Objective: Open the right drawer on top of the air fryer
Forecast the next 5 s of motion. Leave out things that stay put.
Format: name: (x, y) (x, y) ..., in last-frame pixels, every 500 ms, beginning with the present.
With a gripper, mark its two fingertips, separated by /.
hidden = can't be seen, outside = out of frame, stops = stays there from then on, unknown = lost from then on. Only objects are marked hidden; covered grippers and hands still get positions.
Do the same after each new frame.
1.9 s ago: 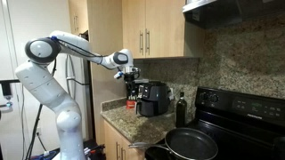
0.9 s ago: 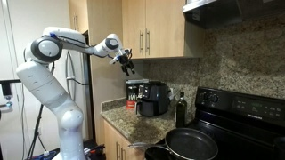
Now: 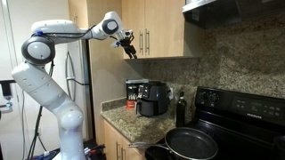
gripper: (137, 58)/(132, 58) (138, 47)/(133, 46) (140, 44)/(135, 43) (147, 46)/(142, 45) (151, 47)/(146, 47) (151, 45)/(147, 46) (150, 42)/(148, 43) (149, 43)/(148, 43) (147, 42)/(146, 42) (144, 42)/(143, 42) (144, 41)/(143, 42)

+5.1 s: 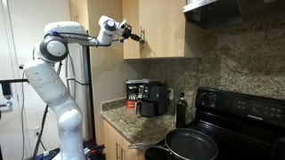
light wooden cabinet door with metal handle: (162, 28) (158, 28) (157, 28) (156, 27) stops
gripper: (143, 41)/(143, 41) (137, 39)/(137, 39) (136, 38)/(136, 38) (132, 36)/(132, 37) (130, 34)/(130, 35) (128, 32)/(129, 33) (111, 53)/(115, 52) (101, 50)/(106, 46) (118, 38)/(119, 34) (126, 33)/(126, 29) (134, 34)/(134, 29)

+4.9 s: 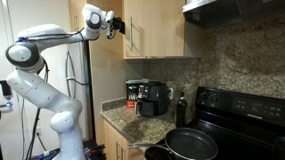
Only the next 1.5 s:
light wooden cabinet door with metal handle: (155, 27) (157, 27) (165, 26) (162, 26)
gripper: (133, 34)/(132, 29) (139, 22)/(140, 18) (141, 15)/(149, 7) (123, 58)/(133, 48)

